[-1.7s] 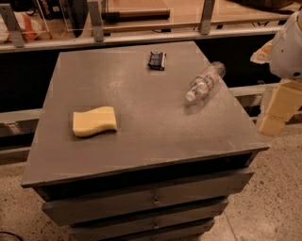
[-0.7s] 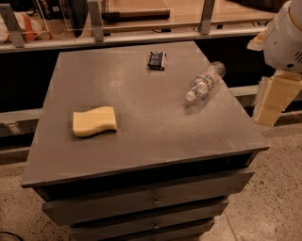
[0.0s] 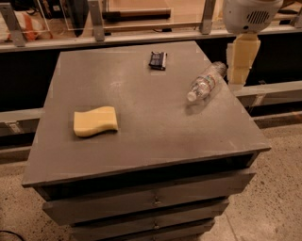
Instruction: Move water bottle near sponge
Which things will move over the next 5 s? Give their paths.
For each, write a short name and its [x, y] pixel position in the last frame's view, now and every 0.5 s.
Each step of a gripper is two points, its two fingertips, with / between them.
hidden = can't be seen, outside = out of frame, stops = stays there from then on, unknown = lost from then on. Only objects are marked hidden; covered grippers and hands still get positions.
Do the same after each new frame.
robot gripper: [218, 20]/[235, 90] [196, 14]/[220, 73] [191, 13]/[217, 68] [195, 15]/[221, 69] [200, 25]/[231, 74] [197, 35]/[234, 79] [197, 44]/[237, 84] [197, 52]/[239, 88] [194, 56]/[237, 90] [201, 67]/[228, 87] [205, 69]/[223, 81]

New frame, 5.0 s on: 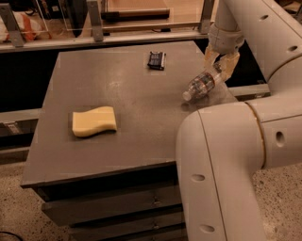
clear plastic water bottle: [206, 81] [214, 69] [210, 63] [202, 61] [195, 61] [183, 61] [170, 61] [157, 66] [143, 81] [129, 95] [122, 103]
robot gripper: [205, 69]/[223, 81] [215, 59]/[231, 71] [213, 56]/[226, 70] [206, 57]/[218, 72] [202, 57]/[210, 72] [189, 55]/[199, 72] [176, 52]/[187, 71] [163, 55]/[176, 76] [151, 69]/[163, 90] [139, 83]/[150, 104] [133, 90]/[144, 111]

